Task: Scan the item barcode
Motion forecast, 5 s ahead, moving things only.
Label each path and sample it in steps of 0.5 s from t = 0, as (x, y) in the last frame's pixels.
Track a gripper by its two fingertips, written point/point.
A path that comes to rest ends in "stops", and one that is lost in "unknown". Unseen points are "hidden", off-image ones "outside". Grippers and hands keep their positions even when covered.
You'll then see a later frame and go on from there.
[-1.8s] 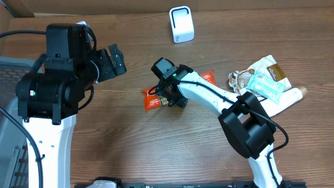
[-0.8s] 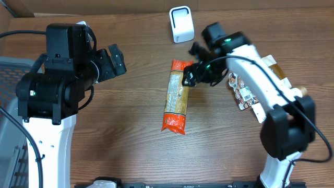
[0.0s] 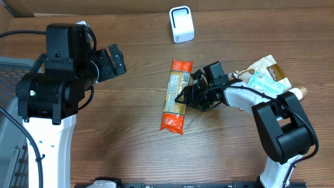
spaghetti packet with orange ends: (177, 97) (188, 100) (196, 103) (196, 106) (194, 107) (194, 107) (195, 106) (188, 104) (189, 95) (190, 89) (190, 88)
robot's right gripper: (176, 101)/(186, 105) (181, 106)/(182, 106) (211, 107)/(211, 107) (183, 130)/(194, 121) (184, 115)/(203, 105) (188, 124)/(208, 113) (201, 118)/(202, 117) (189, 116)/(191, 115) (190, 108)/(193, 108) (189, 102)/(192, 101) (190, 102)/(192, 101)

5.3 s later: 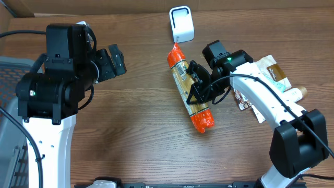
spaghetti packet with orange ends: (190, 88) (194, 85) (199, 83) (202, 80) (202, 80) (207, 76) (211, 56) (214, 32) (208, 13) (207, 13) (207, 18)
robot's right gripper: (190, 102)/(192, 101) (197, 98)/(200, 98) (202, 94)/(205, 93) (204, 95)/(206, 94) (203, 94)/(206, 93) (208, 91)/(211, 90) (212, 84)/(216, 83) (216, 40)/(219, 39) (214, 14)/(217, 12) (209, 20)/(211, 17) (209, 20)/(211, 18)

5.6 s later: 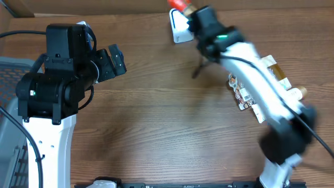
spaghetti packet with orange ends: (207, 24) (255, 60) (250, 79) (238, 86) (231, 87) (223, 89) stops
robot's left gripper: (88, 67)/(120, 56) (88, 67)/(120, 56) (88, 67)/(120, 56) (88, 67)/(120, 56) (88, 67)/(120, 56) (88, 67)/(120, 56) (88, 67)/(120, 56) (88, 67)/(120, 56) (88, 67)/(120, 56) (88, 67)/(120, 56) (84, 61)/(116, 50)
robot's right gripper: (217, 43)/(220, 41) (250, 84)/(253, 84) (247, 86)/(257, 88) (254, 58)/(271, 61) (257, 69)/(288, 70) (260, 60)/(293, 61) (260, 59)/(297, 48) (241, 109)/(271, 101) (238, 111)/(266, 103) stops

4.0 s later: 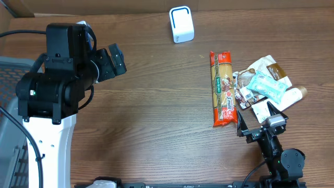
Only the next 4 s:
robot's left gripper: (88, 67)/(120, 56) (88, 67)/(120, 56) (84, 61)/(116, 50) (103, 84)/(134, 92) (111, 108)/(138, 116) stops

